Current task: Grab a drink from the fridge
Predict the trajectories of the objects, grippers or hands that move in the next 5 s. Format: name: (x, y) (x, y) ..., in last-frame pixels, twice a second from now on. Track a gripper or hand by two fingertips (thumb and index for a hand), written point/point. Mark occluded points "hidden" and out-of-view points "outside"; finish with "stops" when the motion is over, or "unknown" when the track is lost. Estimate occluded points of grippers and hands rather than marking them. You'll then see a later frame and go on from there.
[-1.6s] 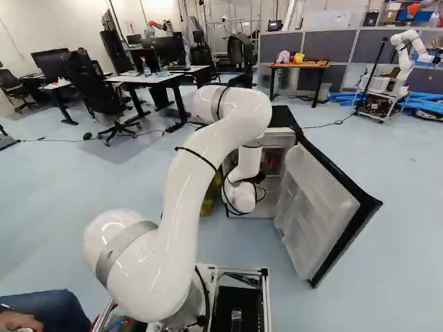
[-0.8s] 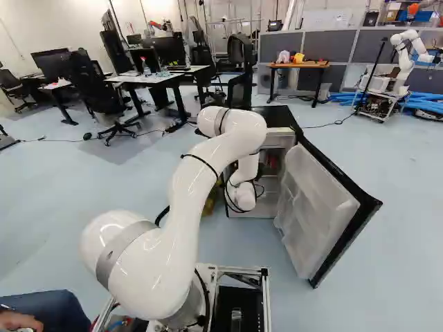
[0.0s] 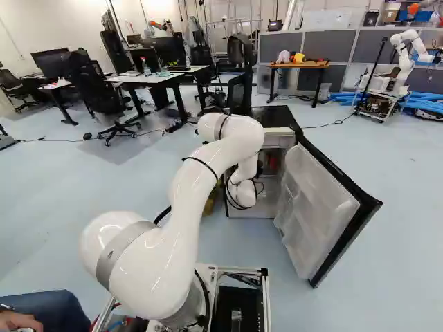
robot gripper: (233, 167)/(260, 167) (233, 166)/(260, 166) (233, 166)/(260, 166) (233, 166)/(260, 166) (233, 165)/(260, 165) (233, 164)/(258, 164) (234, 163)/(258, 163) (236, 162)/(256, 162) (240, 161)/(252, 161) stops

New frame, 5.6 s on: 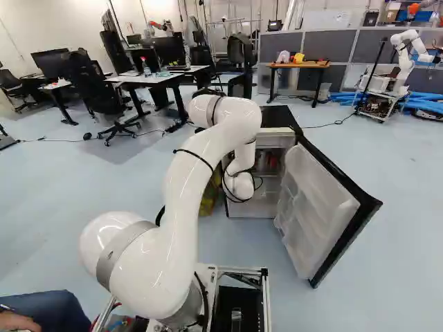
red soda can: hidden hidden hidden hidden (244, 163) (244, 160) (248, 154) (252, 146) (256, 138) (260, 127) (262, 117)
robot gripper: (240, 160)/(250, 160) (240, 160)/(250, 160) (240, 160)/(250, 160) (239, 161)/(249, 161) (238, 163)/(249, 163) (239, 162)/(250, 162) (242, 155)/(254, 155) (246, 147)/(258, 147) (251, 139)/(262, 139) (254, 128)/(266, 128) (255, 118)/(268, 118)

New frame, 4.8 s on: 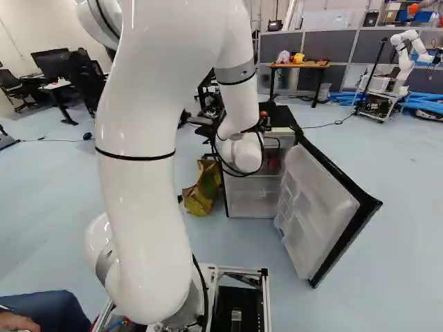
red soda can: (262, 121) (262, 113) (261, 110) (262, 110) (264, 112) (266, 113) (266, 113) (267, 113) (267, 113) (267, 113) hidden
robot gripper: (255, 122)/(268, 122) (255, 115)/(267, 115) (255, 111)/(267, 111) (257, 111)/(268, 111) (259, 112)/(270, 112) (259, 114)/(273, 114) (256, 114)/(276, 114) (252, 115)/(278, 115) (250, 116)/(280, 116) (254, 120)/(286, 121) (266, 124)/(299, 128)

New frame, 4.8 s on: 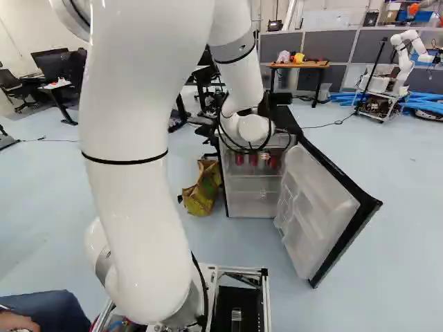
robot gripper: (260, 122)/(293, 124) (273, 127)/(307, 133) (287, 129)/(320, 140) (297, 130)/(335, 147) (306, 132)/(347, 150) (315, 133)/(356, 152) (323, 135)/(361, 155) (326, 139)/(362, 161) (332, 140)/(365, 164) (337, 140)/(369, 164) (332, 146)/(362, 169)
human hand on the left: (32, 327)/(39, 331) (32, 327)/(39, 331) (31, 327)/(39, 331) (31, 327)/(39, 331) (30, 325)/(38, 331) (24, 316)/(31, 329) (13, 302)/(20, 317) (10, 288)/(17, 303) (10, 280)/(17, 293) stops

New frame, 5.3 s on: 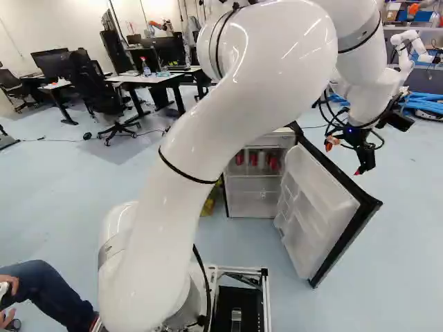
black fridge door with white lining: (322, 210) (322, 210) (322, 210) (322, 210) (317, 211) (308, 212) (295, 210) (280, 208) (271, 204) (267, 201) (264, 198)
robot gripper: (327, 151)/(355, 174) (326, 154)/(353, 177) (325, 154)/(352, 178) (324, 155)/(351, 180) (322, 157)/(349, 183) (319, 159)/(344, 186) (310, 162)/(336, 188) (302, 165)/(326, 192) (291, 167)/(315, 195) (276, 170)/(301, 196) (264, 172)/(289, 196)

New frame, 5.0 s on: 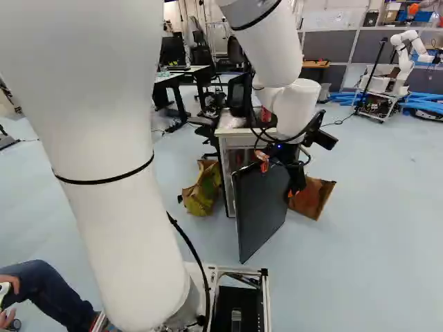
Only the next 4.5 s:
black fridge door with white lining: (264, 198) (262, 195) (260, 192) (259, 190) (258, 187) (258, 185) (257, 182) (257, 180) stops
robot gripper: (264, 172)/(289, 196) (254, 173)/(281, 193) (244, 173)/(274, 190) (237, 172)/(268, 184) (234, 168)/(265, 177) (233, 163)/(264, 169) (232, 158)/(262, 162) (231, 154)/(260, 156) (232, 150)/(261, 152) (232, 148)/(262, 149)

